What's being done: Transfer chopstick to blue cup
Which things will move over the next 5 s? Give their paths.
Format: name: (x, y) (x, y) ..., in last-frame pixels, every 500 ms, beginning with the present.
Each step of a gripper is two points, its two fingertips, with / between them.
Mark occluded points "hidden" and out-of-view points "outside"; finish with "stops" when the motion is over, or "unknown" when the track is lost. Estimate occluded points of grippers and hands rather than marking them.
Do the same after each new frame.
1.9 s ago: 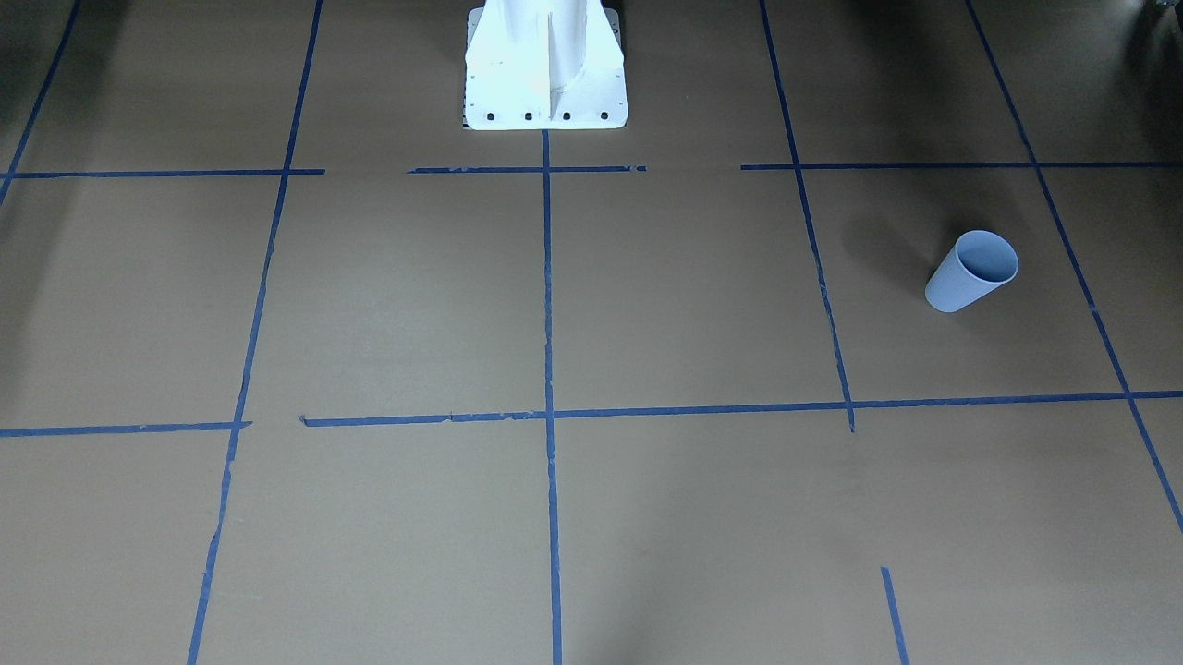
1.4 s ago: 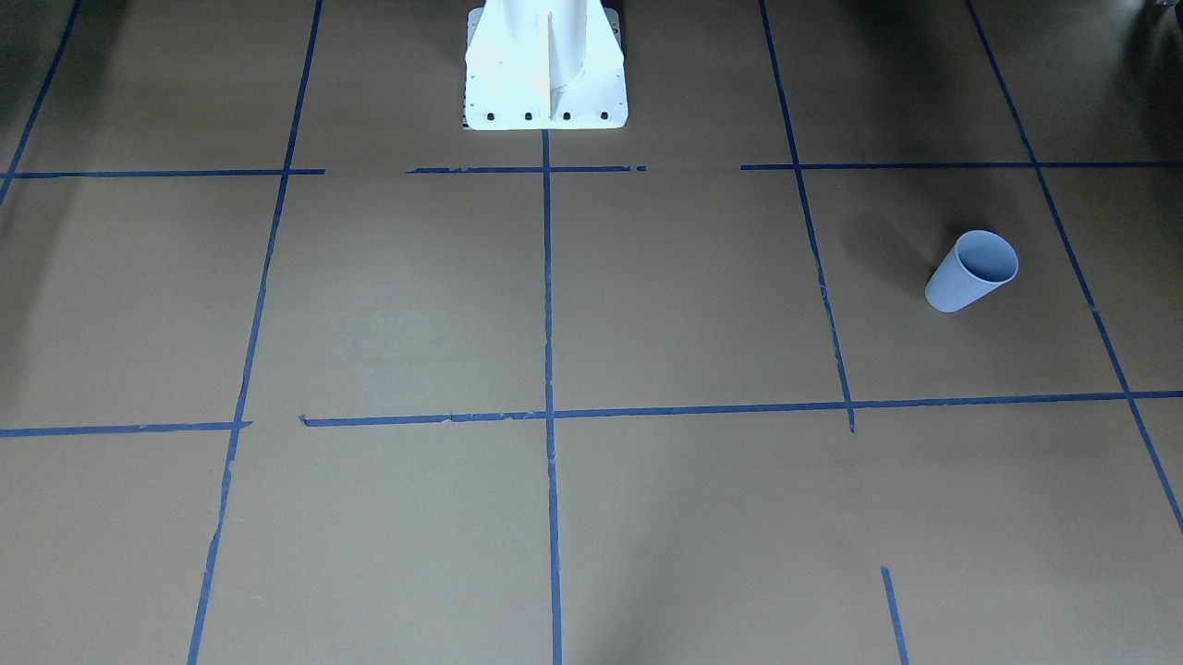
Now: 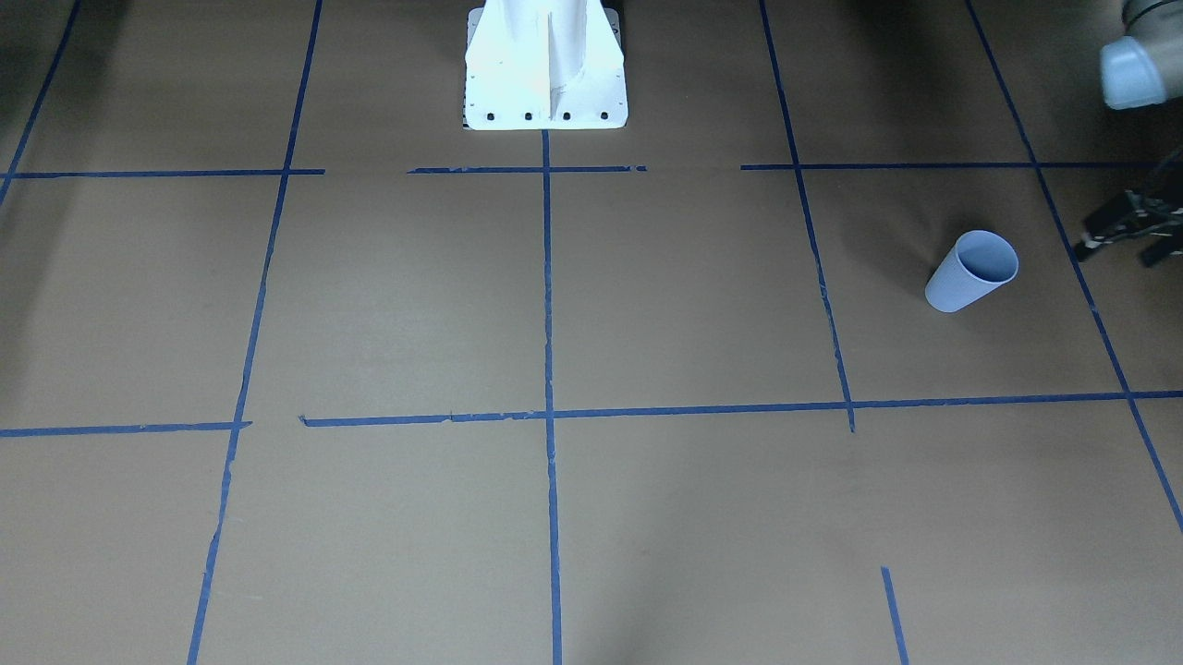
blue cup: (970, 270) (970, 270) (970, 270) (949, 266) (852, 250) (755, 234) (675, 236) (618, 258) (561, 281) stops
robot's left gripper: (1145, 262)/(1082, 256) (1060, 253)/(1004, 246) (1037, 253)/(982, 247) (1012, 259)/(987, 256) (985, 258)/(982, 258) (879, 234)/(875, 234) (656, 220)/(652, 220) (604, 264)/(601, 264) (594, 270)/(591, 270) (601, 269)/(578, 269) (648, 270)/(582, 271)

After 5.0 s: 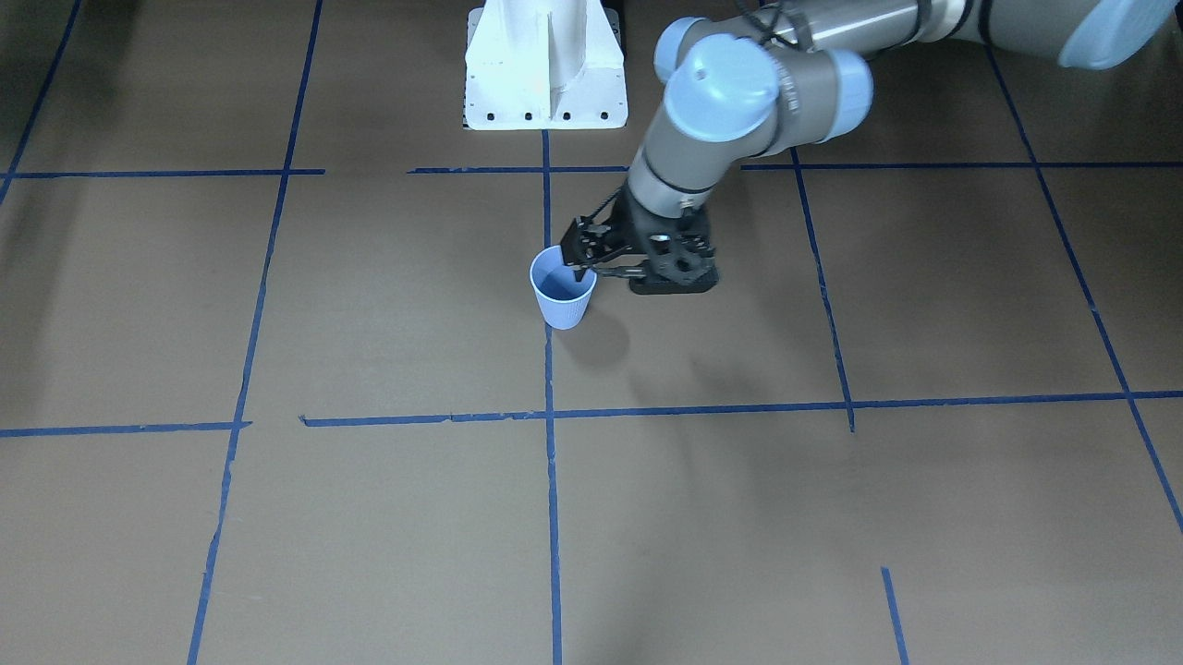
robot's left gripper: (648, 270)/(582, 271) (784, 248)/(712, 240) (912, 244)/(836, 234) (976, 246)/(897, 234) (981, 246)/(902, 234) (983, 245)/(904, 234) (984, 245)/(905, 234) stops

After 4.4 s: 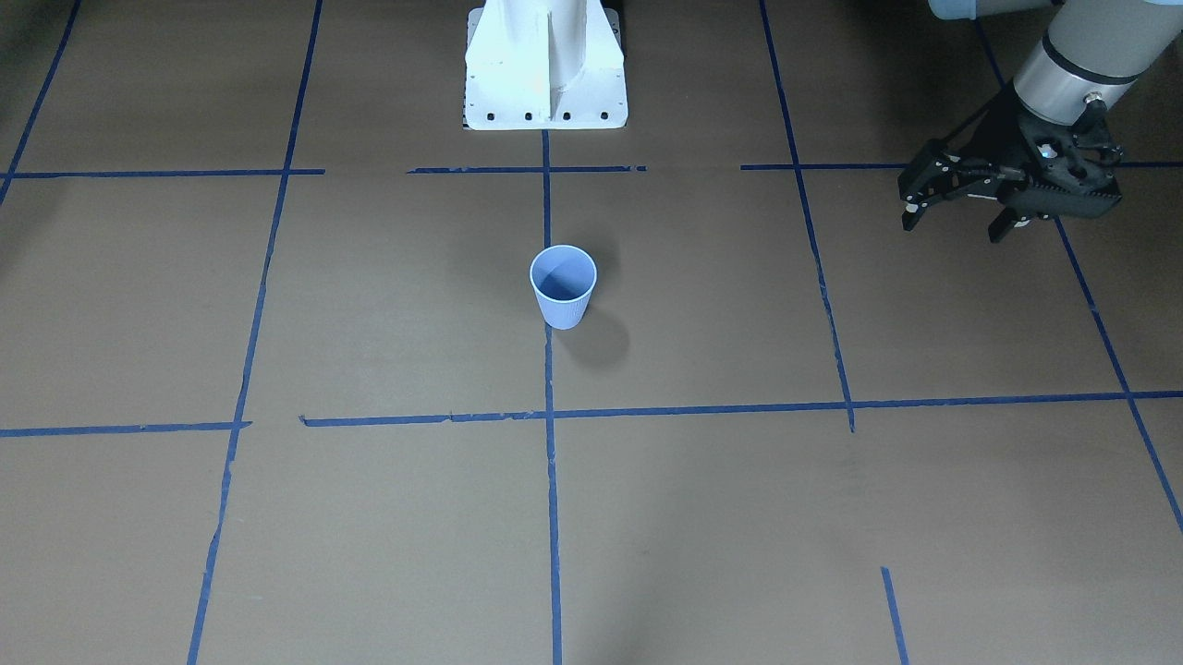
pink chopstick: hidden hidden hidden hidden hidden (490, 222) (548, 248) (581, 271) (568, 285) (556, 297) (556, 297)
robot's left gripper: (985, 237)/(906, 225) (988, 237)/(909, 226) (1021, 245)/(940, 233) (1151, 277)/(1060, 259) outside/(1147, 266) outside/(1151, 261) outside/(1153, 259) outside/(1156, 259) stops
robot's right gripper: outside outside outside outside (245, 282)/(235, 281) (487, 245)/(478, 244) (576, 278)/(568, 278) (585, 288)/(577, 288) (579, 285)/(560, 284) (562, 260)/(483, 259) (257, 260)/(155, 269)

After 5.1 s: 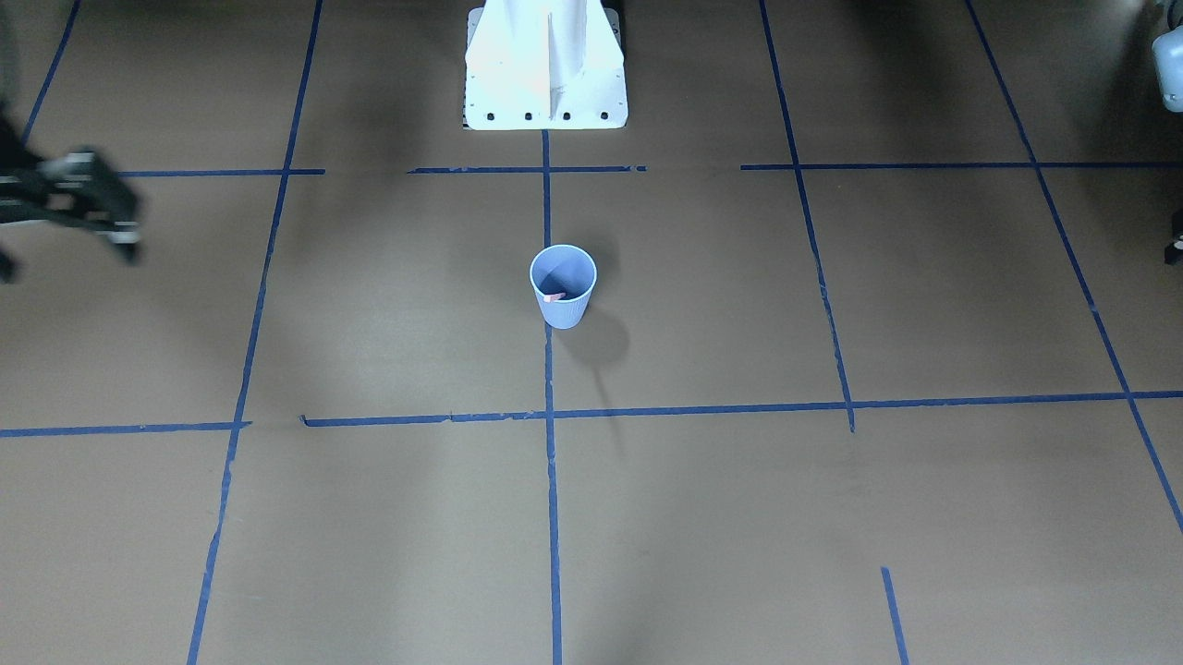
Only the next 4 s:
robot's left gripper: outside/(1169, 259) outside outside outside outside outside stops
robot's right gripper: (156, 258)/(52, 272) outside outside outside outside outside outside outside outside

